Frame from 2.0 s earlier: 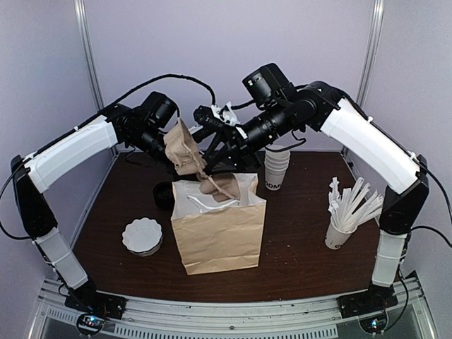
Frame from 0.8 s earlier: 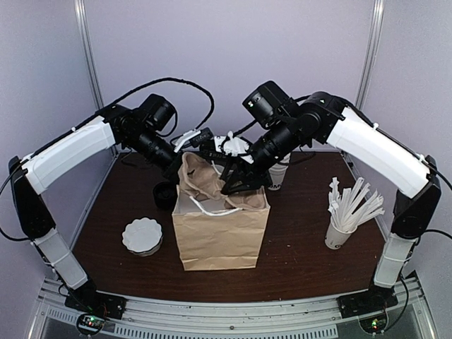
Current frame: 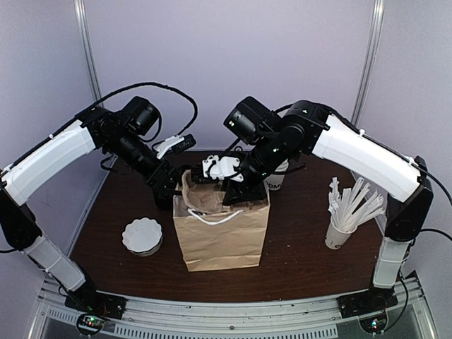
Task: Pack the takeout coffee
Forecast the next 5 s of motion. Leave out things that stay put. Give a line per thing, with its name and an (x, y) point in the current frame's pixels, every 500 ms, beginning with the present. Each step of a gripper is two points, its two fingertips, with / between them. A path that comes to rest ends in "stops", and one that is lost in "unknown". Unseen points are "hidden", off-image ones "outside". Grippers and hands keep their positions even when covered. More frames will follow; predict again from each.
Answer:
brown paper bag: (221, 223) (221, 223) (223, 223) (227, 222) stops
cardboard cup carrier: (220, 198) (220, 202) (222, 212) hidden hidden hidden hidden hidden hidden hidden hidden
robot's left gripper: (178, 186)/(185, 194) (171, 183)/(181, 190) (168, 162)/(178, 170) (165, 154)/(176, 162) (166, 153)/(177, 161) (166, 158)/(177, 166) (167, 158)/(179, 167) (179, 162)/(185, 172) (202, 177)/(204, 191) (202, 169)/(202, 190) (223, 177)/(220, 199)
robot's right gripper: (227, 202)/(225, 191) (228, 204)/(227, 194) (225, 211)/(224, 201) (229, 216)/(228, 206) (236, 239)/(235, 229) (236, 244)/(235, 233) (231, 241)/(230, 224) (235, 225)/(232, 204) (238, 208)/(234, 186) (254, 190)/(249, 167) (273, 188)/(268, 167)

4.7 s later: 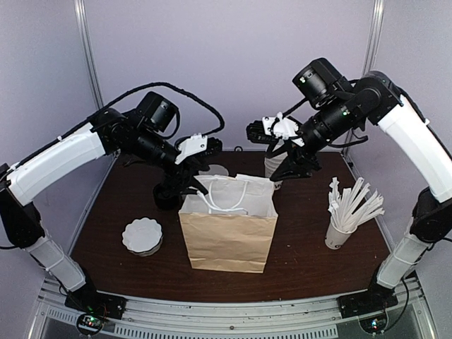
brown paper bag: (228, 225) (228, 225) (229, 217) (231, 208) (232, 199) (234, 196) (236, 214) (237, 227) (237, 227) (239, 222) (241, 196)
robot's left gripper: (208, 171)/(206, 194) (229, 171)/(228, 188) (234, 163)/(235, 168) (230, 145)/(230, 145) (226, 119)/(226, 119) (223, 120)/(223, 120) (218, 134)/(222, 139) (203, 122)/(214, 146) (206, 161)/(212, 186) (228, 159)/(228, 159) (226, 111)/(226, 111)
robot's right gripper: (271, 180)/(267, 158) (266, 211)/(257, 190) (232, 228)/(226, 205) (219, 193)/(219, 193) (228, 146)/(228, 146) (228, 144)/(228, 144) (227, 163)/(227, 161) (253, 182)/(244, 149) (268, 230)/(254, 201) (244, 193)/(244, 193) (242, 140)/(242, 140)

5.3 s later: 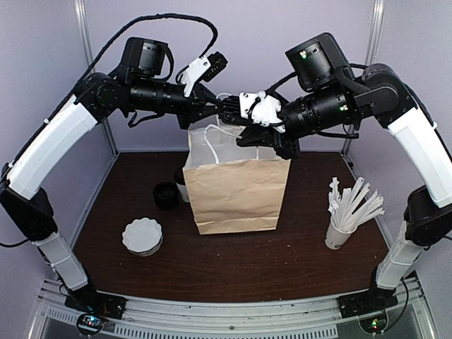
brown paper bag: (236, 180) (232, 184) (234, 209) (250, 210) (250, 210) (250, 210) (253, 222) (255, 251) (256, 254) (238, 202) (236, 179)
cardboard cup carrier: hidden hidden hidden hidden hidden hidden (246, 231) hidden hidden (238, 196) (237, 190)
robot's left gripper: (225, 108)/(225, 108) (224, 111)/(224, 111) (217, 109)/(228, 128) (201, 114)/(215, 141) (233, 152)/(238, 170) (238, 165)/(238, 165) (237, 190)/(237, 190) (246, 236)/(246, 236) (240, 237)/(240, 237) (224, 153)/(224, 153) (219, 142)/(219, 142)
robot's right gripper: (239, 142)/(239, 142) (238, 143)/(238, 143) (238, 155)/(236, 138) (286, 164)/(282, 128) (307, 184)/(306, 155) (305, 181)/(305, 153) (302, 181)/(304, 154) (308, 175)/(312, 150) (308, 175)/(312, 151) (314, 168)/(314, 147) (313, 169)/(305, 140)

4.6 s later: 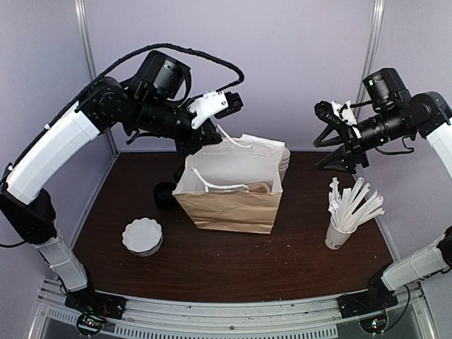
brown paper bag: (232, 185) (238, 177) (238, 181) (241, 198) (240, 177) (239, 179) (248, 194) (258, 199) (258, 198) (263, 188) (255, 186)
robot's left gripper: (220, 140)/(220, 141) (218, 140)/(218, 140) (217, 138)/(217, 138) (218, 142)/(218, 143) (218, 114)/(218, 114) (218, 118)/(218, 118) (207, 124)/(225, 134) (209, 128)/(222, 143) (241, 143)/(248, 152) (248, 122)/(248, 122) (244, 108)/(244, 108)
robot's right gripper: (317, 168)/(315, 146) (304, 174)/(295, 145) (267, 194)/(260, 169) (249, 175)/(249, 175) (250, 140)/(250, 140) (245, 147)/(245, 147) (263, 187)/(255, 146) (282, 188)/(275, 151) (266, 173)/(266, 166) (264, 124)/(264, 124) (263, 124)/(263, 124)

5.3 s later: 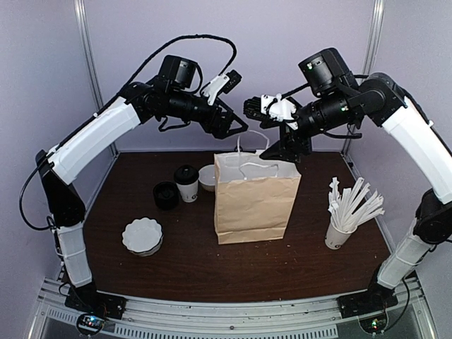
white coffee cup with black lid: (186, 184) (186, 184) (186, 184) (186, 184) (186, 184) (186, 184) (188, 188) (200, 215) (211, 241) (259, 259) (270, 265)
robot's left gripper: (232, 113)/(247, 128) (177, 109)/(200, 123) (171, 152)/(191, 162) (176, 158)/(197, 166) (176, 165)/(195, 173) (177, 169)/(195, 177) (178, 172)/(193, 178) (173, 155)/(188, 166) (194, 212)/(200, 238) (260, 235)/(265, 258) (272, 246)/(278, 270)
robot's right gripper: (262, 156)/(263, 126) (289, 158)/(291, 129) (289, 165)/(292, 139) (288, 166)/(291, 140) (288, 167)/(291, 141) (288, 169)/(290, 143) (288, 170)/(290, 144) (289, 168)/(291, 142) (305, 151)/(311, 128) (321, 165)/(328, 144) (320, 176)/(327, 155)

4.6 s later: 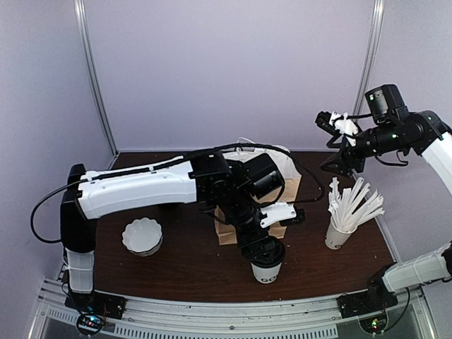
white coffee cup with black lid: (267, 261) (270, 266) (272, 269) (272, 269) (272, 269) (272, 269) (272, 269) (283, 239) (309, 210) (322, 171) (291, 152)
robot's left gripper: (265, 239)/(270, 261) (272, 245)/(279, 270) (274, 208)/(276, 245) (202, 136)/(218, 160) (196, 144)/(215, 164) (195, 149)/(213, 169) (194, 147)/(212, 167) (213, 140)/(230, 159) (229, 143)/(240, 159) (242, 152)/(246, 159) (242, 158)/(242, 158)
robot's right gripper: (321, 167)/(328, 146) (320, 177)/(326, 156) (321, 207)/(321, 183) (297, 257)/(285, 228) (280, 273)/(267, 245) (278, 276)/(266, 250) (278, 275)/(268, 253) (289, 250)/(278, 224) (329, 212)/(322, 184) (343, 178)/(340, 148) (304, 154)/(303, 127)

